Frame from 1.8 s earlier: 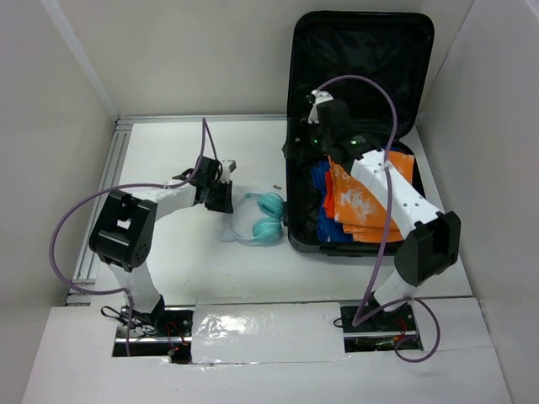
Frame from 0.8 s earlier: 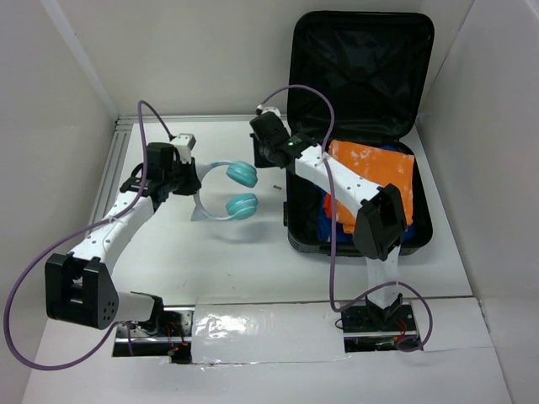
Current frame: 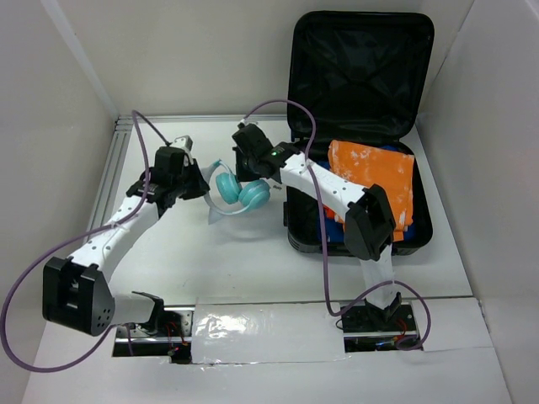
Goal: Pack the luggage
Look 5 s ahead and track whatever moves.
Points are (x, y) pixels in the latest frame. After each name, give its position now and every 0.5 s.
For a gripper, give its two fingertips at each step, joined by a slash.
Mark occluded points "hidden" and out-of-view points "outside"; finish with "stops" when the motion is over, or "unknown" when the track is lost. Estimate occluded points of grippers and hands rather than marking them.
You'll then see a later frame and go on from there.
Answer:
teal cat-ear headphones: (236, 191) (233, 190) (230, 185) (227, 180) (229, 177) (237, 173) (261, 164) (311, 169) (328, 177) (327, 181) (314, 186)
robot's left gripper: (205, 187)/(208, 187) (202, 191)/(205, 190) (202, 193)/(205, 192) (196, 193)/(199, 192) (204, 181)/(207, 180) (217, 179)/(220, 178) (240, 167)/(243, 167) (298, 162)/(301, 162) (308, 178)/(311, 177) (301, 177)/(316, 176) (295, 155)/(319, 154)
robot's right gripper: (239, 177)/(239, 177) (227, 173)/(227, 173) (222, 162)/(223, 162) (280, 138)/(280, 138) (260, 168)/(260, 168) (256, 167)/(256, 167) (317, 118)/(342, 126) (358, 144)/(384, 157) (371, 153)/(399, 166) (368, 156)/(394, 169) (361, 168)/(386, 180)

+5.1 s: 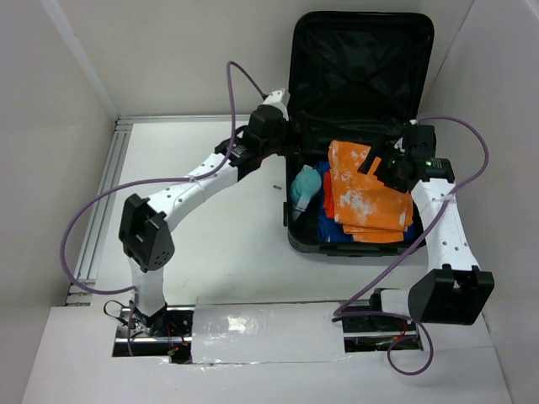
robot's left gripper: (291, 143)/(317, 141) (264, 164)/(290, 162) (244, 162)/(272, 167) (263, 135)/(289, 148) (275, 99)/(303, 106) (250, 95)/(275, 95) (244, 105)/(268, 104) (189, 143)/(216, 139) (156, 152)/(184, 147) (162, 156)/(190, 152) (169, 160)/(196, 156)
robot's right gripper: (359, 170)/(384, 183) (349, 173)/(370, 182) (361, 146)/(374, 151) (357, 113)/(384, 120) (368, 94)/(395, 103) (382, 91)/(409, 100) (330, 88)/(355, 91) (274, 82)/(300, 84) (268, 85)/(293, 87) (279, 93)/(299, 94) (287, 80)/(304, 81)

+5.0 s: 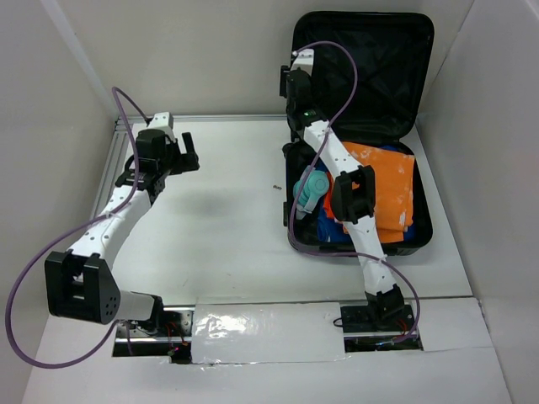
teal cat-ear headphones: (310, 190) (310, 190) (318, 207) (325, 228) (325, 230) (318, 237) (317, 238) (317, 238) hidden hidden hidden
black hard-shell suitcase: (358, 139) (358, 139) (364, 149) (373, 169) (377, 171) (368, 188) (365, 190) (367, 209) (364, 220) stops
robot's left gripper: (169, 160)/(196, 156) (168, 158)/(195, 154) (183, 140)/(208, 138) (201, 117)/(223, 116) (245, 105)/(264, 106) (285, 104)/(302, 108) (290, 119)/(306, 123) (312, 123)/(327, 130) (270, 128)/(288, 130) (254, 130)/(272, 131) (236, 129)/(255, 130)
robot's right gripper: (287, 80)/(304, 81) (291, 78)/(291, 78) (291, 91)/(292, 91) (300, 109)/(301, 109) (303, 128)/(304, 129) (285, 170)/(290, 173) (278, 209)/(293, 217) (203, 279)/(225, 271) (313, 116)/(355, 131) (263, 127)/(300, 124) (397, 82)/(427, 100)

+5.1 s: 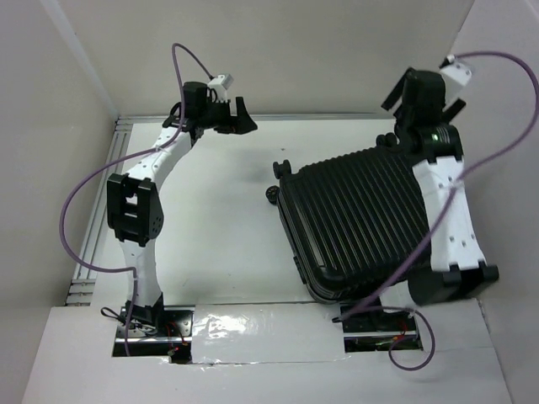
black hard-shell suitcase: (364, 220) (364, 220) (364, 220) (364, 220) (364, 219) (361, 214) (340, 197) (325, 185) stops
robot's left gripper: (239, 126)/(257, 127) (260, 132)/(277, 136) (262, 133)/(279, 137) (267, 135)/(282, 140) (273, 136)/(288, 142) (282, 144)/(295, 151) (283, 153)/(295, 162) (253, 161)/(267, 170) (243, 174)/(258, 179) (233, 149)/(248, 152) (237, 153)/(253, 156)
robot's right gripper: (401, 98)/(431, 118) (425, 183)/(445, 214) (422, 214)/(434, 247) (425, 222)/(433, 255) (423, 225)/(433, 258) (421, 222)/(431, 254) (413, 186)/(428, 214) (373, 160)/(393, 181) (371, 138)/(392, 157) (401, 158)/(417, 175) (403, 176)/(405, 178)

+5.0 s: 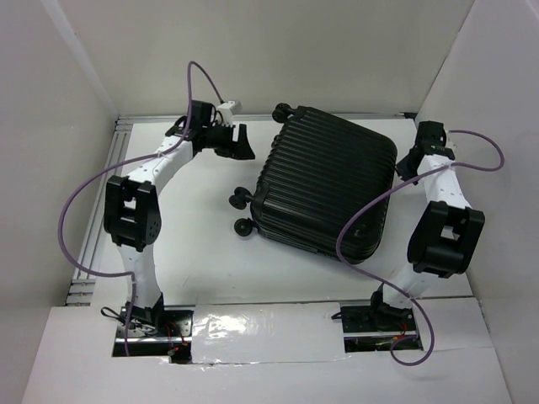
black hard-shell suitcase: (323, 183) (316, 178) (318, 175) (324, 175) (324, 175) (320, 172) (318, 166) stops
robot's left gripper: (240, 154)/(255, 157) (248, 155)/(263, 161) (250, 152)/(263, 158) (255, 151)/(268, 155) (221, 140)/(239, 139) (247, 169)/(263, 170) (249, 193)/(264, 194) (243, 197)/(259, 199) (202, 120)/(221, 119) (201, 112)/(218, 105) (236, 135)/(252, 131)
robot's right gripper: (400, 176)/(402, 178) (383, 160)/(383, 160) (375, 128)/(375, 128) (389, 134)/(390, 135) (409, 172)/(409, 172) (386, 185)/(386, 185) (369, 147)/(369, 147) (372, 109)/(372, 109) (405, 110)/(405, 110) (378, 204)/(378, 204) (372, 221)/(372, 221)

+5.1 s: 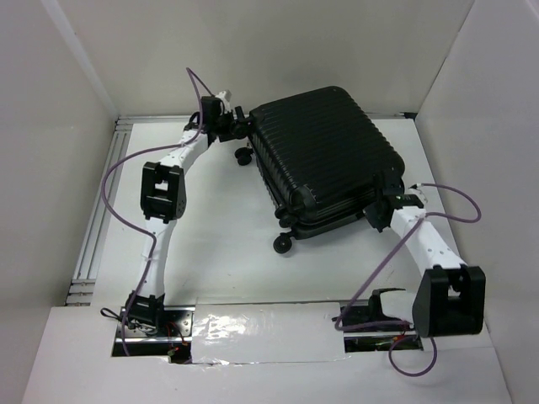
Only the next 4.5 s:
black hard-shell suitcase: (321, 163) (324, 158) (310, 147) (291, 142) (278, 144) stops
robot's left gripper: (239, 137)/(254, 134) (243, 150)/(256, 151) (232, 169)/(246, 171) (222, 203)/(236, 203) (218, 227)/(232, 228) (194, 203)/(212, 201) (167, 152)/(185, 143) (195, 130)/(212, 125) (190, 129)/(209, 122) (157, 87)/(180, 83)
robot's right gripper: (371, 221)/(371, 221) (373, 217)/(373, 217) (368, 188)/(368, 188) (353, 161)/(353, 161) (339, 145)/(339, 145) (342, 121)/(344, 122) (351, 123)/(357, 126) (336, 132)/(341, 134) (338, 118)/(346, 120) (361, 85)/(385, 90)

